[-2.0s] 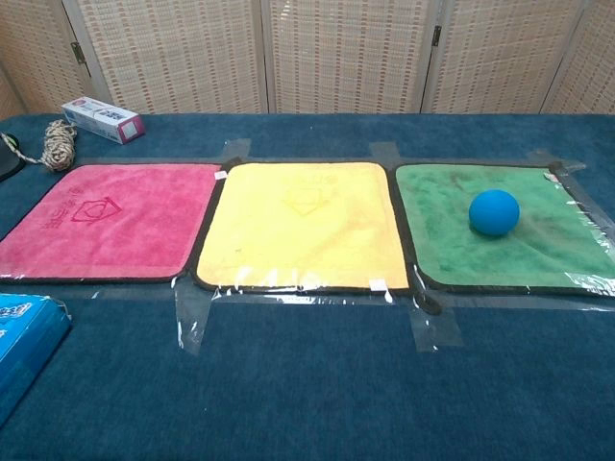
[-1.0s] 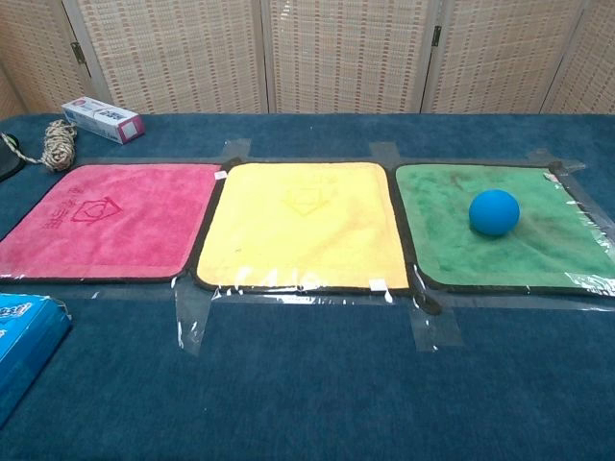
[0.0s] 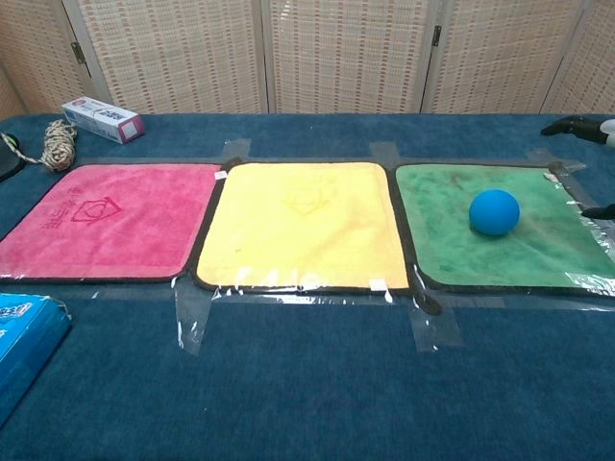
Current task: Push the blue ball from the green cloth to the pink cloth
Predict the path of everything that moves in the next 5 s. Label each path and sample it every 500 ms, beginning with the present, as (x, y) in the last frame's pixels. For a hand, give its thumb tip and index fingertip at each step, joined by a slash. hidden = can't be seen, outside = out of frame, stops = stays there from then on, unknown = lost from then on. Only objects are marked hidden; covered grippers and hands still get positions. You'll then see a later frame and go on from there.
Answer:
blue ball: (494, 212) (494, 212) (477, 213) (434, 213) (422, 228) (424, 237) (404, 227) (360, 215) (351, 214) (351, 214) (311, 212)
right robot hand: (582, 213)/(542, 133) (547, 216)/(507, 143) (506, 216)/(473, 143) (459, 203)/(429, 126) (454, 210)/(417, 127) (467, 246)/(419, 162) (424, 241)/(375, 161) (389, 211)/(337, 130) (394, 197)/(343, 114) (385, 215)/(335, 139) (337, 210)/(288, 134)

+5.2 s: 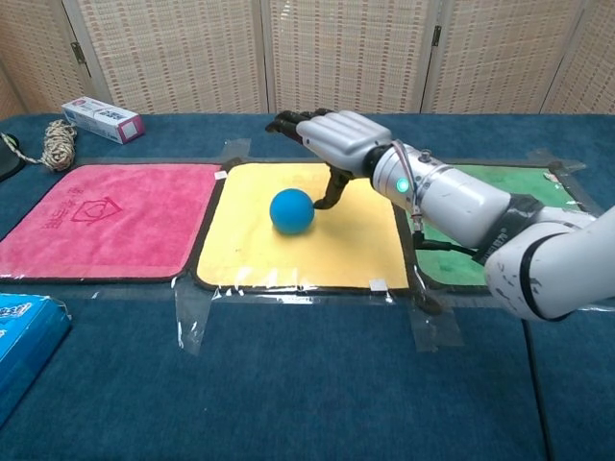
blue ball: (291, 211) (277, 215) (277, 217) (277, 217) (277, 217) (277, 217) (277, 217) (277, 217) (258, 218) (219, 218) (171, 219)
right robot hand: (314, 205)/(266, 128) (364, 172)/(316, 86) (440, 145)/(389, 50) outside outside outside outside outside outside outside outside
left robot hand: outside outside outside (115, 137)/(188, 112) (240, 146)/(298, 153) (294, 173)/(325, 186) (314, 196)/(326, 212) (317, 212)/(320, 228) (292, 213)/(289, 229) (252, 206)/(245, 222) (215, 189)/(206, 205)

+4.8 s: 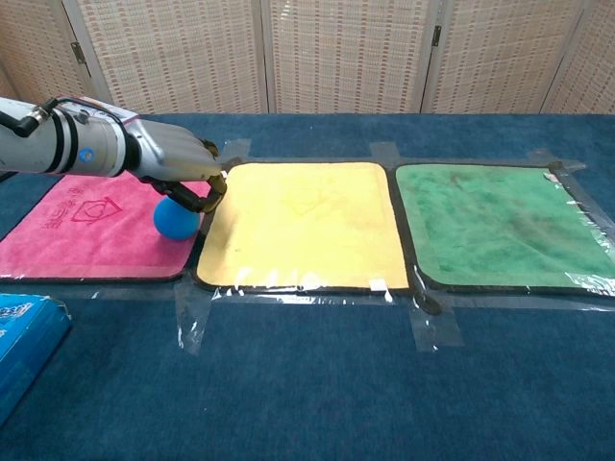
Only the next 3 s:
blue ball: (177, 217) (160, 222) (159, 222) (151, 220) (134, 213) stops
left robot hand: (215, 195)/(207, 210) (213, 176)/(205, 195) (206, 224)/(200, 237) (178, 234)/(173, 239) (164, 190)/(161, 200) (127, 101)/(146, 110) (0, 96)/(22, 78)

